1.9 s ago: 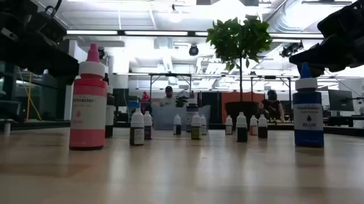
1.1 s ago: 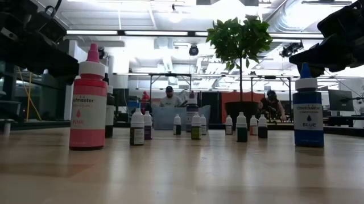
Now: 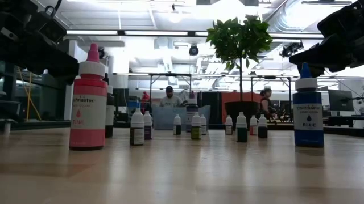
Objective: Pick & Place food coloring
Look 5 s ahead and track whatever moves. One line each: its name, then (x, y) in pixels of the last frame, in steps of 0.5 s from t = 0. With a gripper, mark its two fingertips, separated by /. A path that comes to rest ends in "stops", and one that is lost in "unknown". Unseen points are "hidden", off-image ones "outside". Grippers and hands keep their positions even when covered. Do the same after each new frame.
robot's right gripper: (289, 63)/(289, 63) (289, 63)/(289, 63) (289, 63)/(289, 63) (289, 63)/(289, 63) (287, 62)/(286, 62) (286, 59)/(286, 59) (284, 54)/(283, 55) (270, 34)/(267, 36) (266, 47)/(272, 50) (267, 80)/(279, 82) (251, 89)/(265, 92)

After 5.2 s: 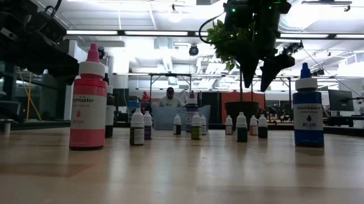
small orange food coloring bottle: (254, 125) (254, 125) (254, 125) (254, 125) (254, 125) (253, 125) (253, 126) (253, 126) (244, 118) (221, 97) (198, 77)
robot's right gripper: (247, 89)/(261, 92) (248, 92)/(262, 95) (247, 111)/(263, 115) (244, 122)/(260, 124) (245, 121)/(260, 124) (248, 122)/(259, 124) (246, 127)/(254, 128) (250, 128)/(255, 128) (249, 120)/(253, 121) (227, 73)/(230, 74) (194, 63)/(197, 64)

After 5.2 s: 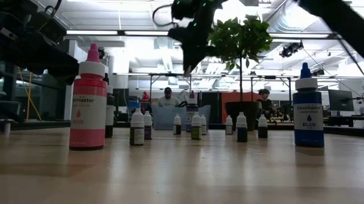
small orange food coloring bottle: (188, 69) (190, 85) (192, 98) hidden hidden hidden hidden hidden hidden hidden hidden
robot's right gripper: (185, 73)/(188, 74) (187, 100)/(190, 101) (193, 107)/(197, 108) (196, 113)/(199, 113) (197, 114)/(200, 114) (198, 114)/(202, 114) (198, 114)/(202, 114) (197, 114)/(201, 114) (197, 114)/(201, 114) (198, 121)/(202, 121) (195, 120)/(202, 121)

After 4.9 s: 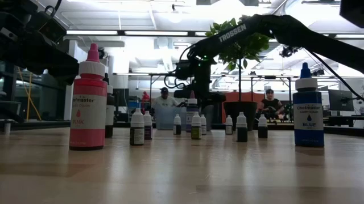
robot's right gripper: (195, 120)/(202, 121) (194, 118)/(203, 118) (192, 108)/(201, 109) (179, 103)/(187, 105) (150, 87)/(157, 90) (172, 71)/(177, 74) (223, 73)/(231, 74) (229, 103)/(240, 106) (227, 114)/(236, 115) (225, 114)/(234, 116) (224, 114)/(232, 115)

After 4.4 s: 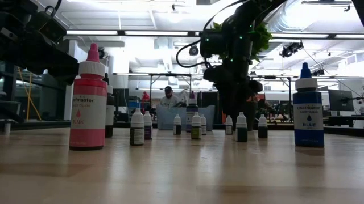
small dark food coloring bottle with white label: (229, 125) (229, 125) (229, 125) (229, 125) (229, 125) (229, 125) (229, 125) (229, 125) (223, 113) (212, 95) (201, 83)
robot's right gripper: (226, 114)/(234, 115) (225, 116)/(234, 117) (225, 109)/(232, 110) (226, 114)/(233, 115) (227, 119)/(235, 118) (227, 121)/(232, 121) (230, 121)/(232, 121) (230, 121)/(232, 121) (226, 108)/(228, 108) (212, 92)/(214, 92) (205, 75)/(207, 76)

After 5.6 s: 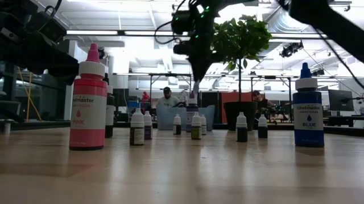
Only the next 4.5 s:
small dark food coloring bottle with white label: (196, 87) (198, 100) (199, 101) hidden hidden hidden hidden hidden hidden hidden
robot's right gripper: (196, 82)/(198, 83) (194, 97)/(196, 97) (199, 98)/(201, 98) (202, 113)/(205, 113) (206, 118)/(209, 118) (203, 116)/(210, 116) (198, 102)/(205, 101) (185, 72)/(192, 75) (202, 59)/(207, 63) (245, 68)/(251, 71)

